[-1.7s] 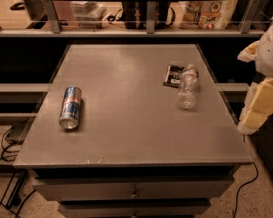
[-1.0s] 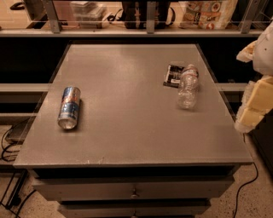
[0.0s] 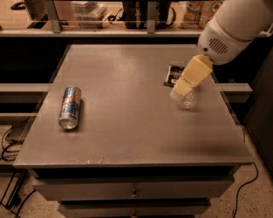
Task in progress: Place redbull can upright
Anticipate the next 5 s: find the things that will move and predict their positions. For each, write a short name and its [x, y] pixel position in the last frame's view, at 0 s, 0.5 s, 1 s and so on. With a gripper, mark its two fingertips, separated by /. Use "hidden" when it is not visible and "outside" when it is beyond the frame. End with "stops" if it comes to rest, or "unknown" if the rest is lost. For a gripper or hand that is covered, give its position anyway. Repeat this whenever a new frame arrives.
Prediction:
robot gripper with yellow fingers: [174, 96]/[202, 46] [159, 91]/[190, 45] [143, 86]/[178, 44] [126, 82]/[166, 44] [106, 80]/[154, 46] [85, 79]/[142, 48] [69, 85]/[128, 59] [56, 93]/[114, 71] [44, 99]/[103, 80] [37, 103]/[96, 86] [45, 105]/[88, 93]

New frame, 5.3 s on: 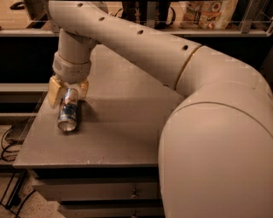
blue and silver Red Bull can: [68, 110] [73, 108] [73, 99] [77, 93] [82, 92] [80, 90] [70, 86] [57, 77] [47, 72] [48, 77] [52, 83]
robot gripper with yellow fingers: [55, 106]/[82, 99] [59, 103]/[76, 96] [56, 92]/[71, 84] [56, 86]/[71, 75] [60, 85]/[73, 74] [58, 83]/[71, 71] [48, 80]/[59, 69] [36, 72]/[43, 57] [28, 69]/[35, 50] [31, 73]/[38, 54] [35, 79]/[43, 60]

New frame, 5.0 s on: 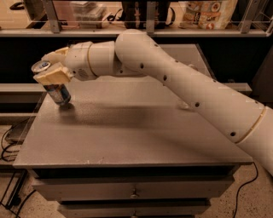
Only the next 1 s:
blue and silver Red Bull can: [52, 83] [57, 84] [63, 86]
robot gripper with yellow fingers: [35, 79]/[43, 60] [41, 83]/[53, 60] [44, 97]/[69, 58]

